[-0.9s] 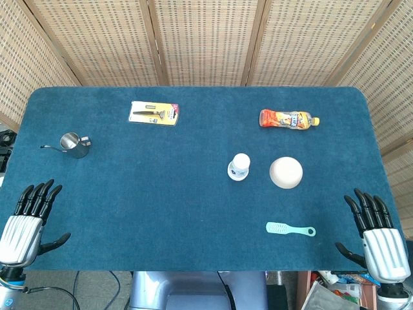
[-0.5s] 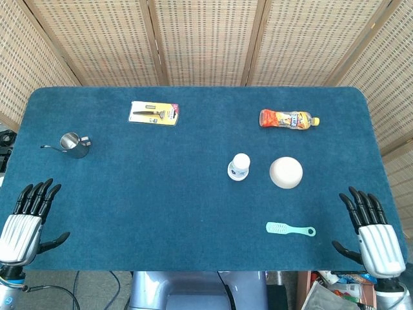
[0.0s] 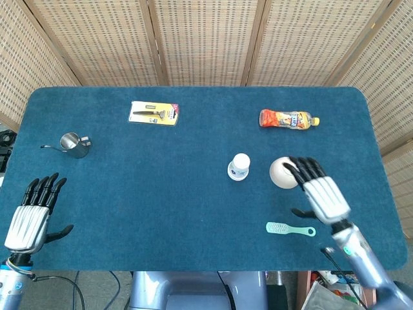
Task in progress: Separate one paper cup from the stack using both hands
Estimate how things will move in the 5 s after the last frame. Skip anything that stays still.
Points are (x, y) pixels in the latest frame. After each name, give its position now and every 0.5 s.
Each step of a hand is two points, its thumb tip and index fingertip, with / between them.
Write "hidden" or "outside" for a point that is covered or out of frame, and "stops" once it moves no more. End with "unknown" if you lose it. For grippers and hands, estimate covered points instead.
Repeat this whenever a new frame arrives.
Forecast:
stack of white paper cups: (239, 167) (239, 167) (239, 167) (239, 167) (231, 167) (215, 174) (187, 174) (178, 168) (180, 169) (182, 168) (184, 168)
white paper cup with blue flower: (238, 169) (238, 169) (238, 169) (239, 168) (229, 168) (211, 176) (183, 175) (174, 169) (176, 170) stops
left robot hand: (73, 226)/(66, 179) (70, 220)/(63, 173) (68, 216)/(59, 169) (68, 216)/(58, 169) (72, 209)/(63, 163) (106, 171)/(106, 139) (141, 169)/(145, 143) (152, 175)/(155, 154) (159, 167)/(160, 158) (161, 168)/(165, 160) (163, 168)/(165, 162)
right robot hand: (292, 210)/(284, 163) (255, 182)/(246, 143) (239, 178)/(232, 149) (243, 174)/(239, 152) (236, 174)/(235, 153) (221, 180)/(223, 159) (194, 178)/(198, 158) (184, 173)/(190, 153) (186, 173)/(191, 154) (188, 173)/(192, 154) (189, 173)/(194, 154)

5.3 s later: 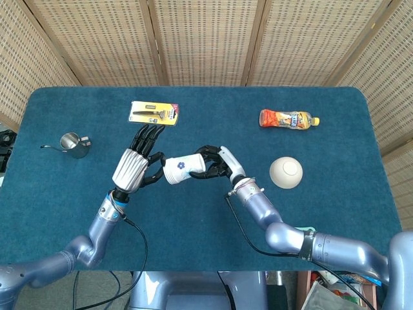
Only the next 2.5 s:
stack of white paper cups: (185, 168) (192, 163) (205, 158) (222, 162) (230, 167) (232, 163)
white paper cup with blue flower: (180, 169) (174, 167) (147, 165) (118, 168) (107, 174) (131, 186)
left robot hand: (163, 169)/(165, 163) (156, 168)/(157, 162) (130, 166)/(130, 161) (104, 165)/(105, 159) (90, 164)/(95, 149) (80, 158)/(86, 121)
right robot hand: (190, 173)/(195, 154) (196, 169)/(201, 149) (209, 163)/(215, 145) (225, 170)/(228, 148) (238, 180)/(235, 144) (256, 185)/(251, 138)

